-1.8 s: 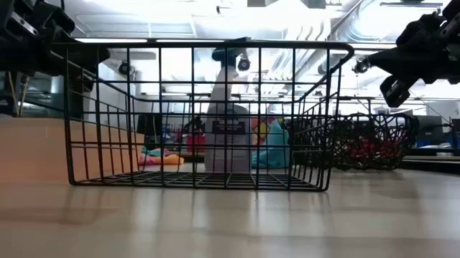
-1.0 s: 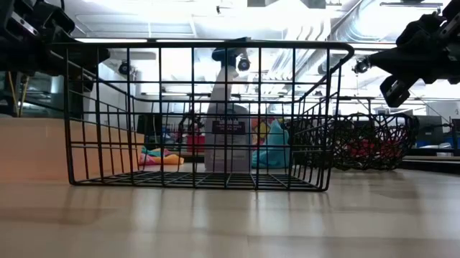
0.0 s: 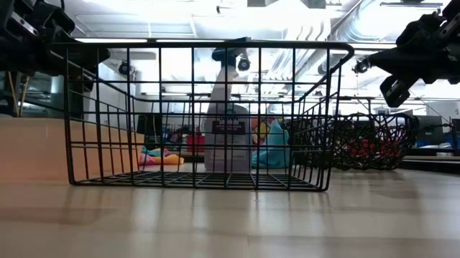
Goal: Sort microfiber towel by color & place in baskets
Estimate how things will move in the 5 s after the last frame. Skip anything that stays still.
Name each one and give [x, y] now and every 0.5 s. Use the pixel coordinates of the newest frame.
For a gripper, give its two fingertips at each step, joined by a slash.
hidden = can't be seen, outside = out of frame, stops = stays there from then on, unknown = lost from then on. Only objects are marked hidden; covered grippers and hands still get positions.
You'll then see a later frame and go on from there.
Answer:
teal-green towel: [151, 153] [151, 153] [151, 153] [151, 153] [151, 153] [151, 153] [148, 138] [161, 77] [189, 6] [212, 29] [208, 78]
robot's left gripper: [110, 55]/[110, 55] [110, 55]/[110, 55] outside [158, 32]/[160, 27] [121, 118]/[133, 119] [123, 144]/[134, 145] [130, 141]/[131, 141] [160, 31]/[160, 31] outside outside [240, 43]/[240, 43]

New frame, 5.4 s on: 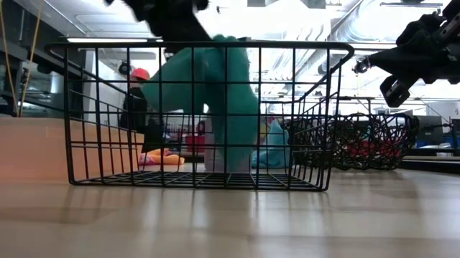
teal-green towel: [210, 93] [192, 132] [187, 151] stops
robot's left gripper: [214, 50]/[214, 50] [196, 42]/[191, 33] outside outside outside outside [157, 4]/outside [158, 8]/outside outside outside outside
robot's right gripper: [371, 58]/[371, 58] [371, 58]/[371, 58] [371, 58]/[371, 58] [365, 52]/[365, 52] outside outside outside outside outside outside outside

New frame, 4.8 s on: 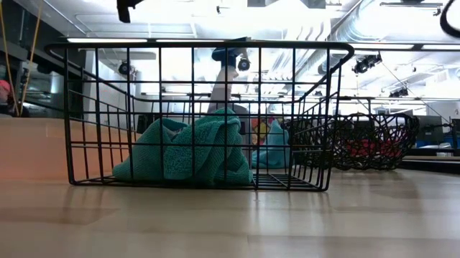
teal towel: hidden hidden hidden [326, 30] [239, 70] [236, 104] [231, 111] [229, 121] [230, 127] stops
orange towel: hidden hidden hidden [428, 158] [429, 173] stops
robot's left gripper: outside outside outside outside outside outside outside outside [167, 7]/outside [172, 25]/[177, 6] [171, 28]/[177, 8]
robot's right gripper: outside outside outside outside outside [252, 34]/[252, 34] [234, 43]/[241, 57] outside/[279, 27] [281, 44]/[295, 54] [262, 103]/[272, 113] [265, 124]/[271, 130]

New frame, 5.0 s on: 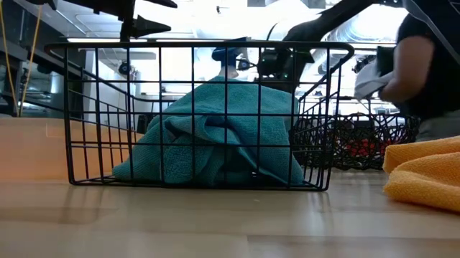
teal towel: [230, 127] [230, 127] [230, 127] [230, 127] [230, 127] [230, 129] [229, 136] [229, 142] stops
teal towel: hidden hidden hidden hidden [251, 30] [244, 25] [250, 55] [255, 84] [257, 90] stops
robot's left gripper: [171, 28]/[177, 8] [170, 29]/[176, 10] [168, 20]/[172, 1] outside outside outside outside outside [159, 43]/[169, 32] [109, 123]/[117, 126] [100, 142]/[103, 147]
robot's right gripper: [265, 124]/[271, 130] [271, 130]/[272, 132] [273, 128]/[273, 128] [266, 41]/[266, 41] outside outside [248, 23]/[248, 23] [263, 46]/[264, 55] outside/[270, 25] outside/[271, 23] [253, 3]/[268, 29]

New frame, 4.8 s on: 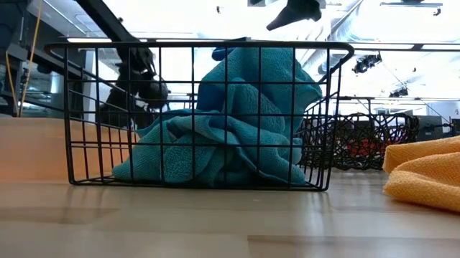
orange towel: hidden hidden hidden [128, 77] [89, 68] [63, 93] [63, 145] stops
robot's left gripper: [95, 141]/[97, 146] [108, 138]/[106, 142] [94, 144]/[92, 145] [124, 56]/[124, 56] outside [81, 61]/[81, 61] [87, 113]/[87, 113] [94, 130]/[94, 129] [114, 77]/[108, 65] [183, 13]/outside outside
robot's right gripper: [252, 3]/[268, 29] [253, 3]/[268, 29] [254, 3]/[268, 29] [255, 6]/[268, 29] [256, 14]/[270, 30] [259, 18]/[273, 34] [263, 23]/[277, 37] [263, 23]/[277, 38] outside/[307, 21] outside outside

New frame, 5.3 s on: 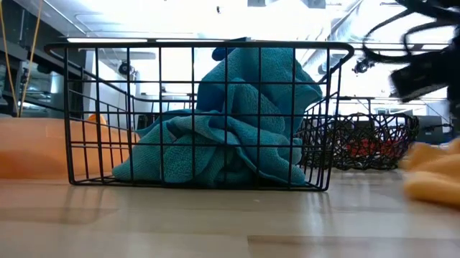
orange towel: [436, 173] [344, 16] [241, 6] [210, 1] [212, 7] [124, 29] [85, 85] [73, 105] [61, 125] stops
robot's left gripper: outside outside outside outside outside [145, 15]/[145, 15] [119, 72]/[119, 72] [80, 138]/[80, 138] [93, 140]/[89, 139] [99, 107]/[92, 101] [87, 81]/[94, 79]

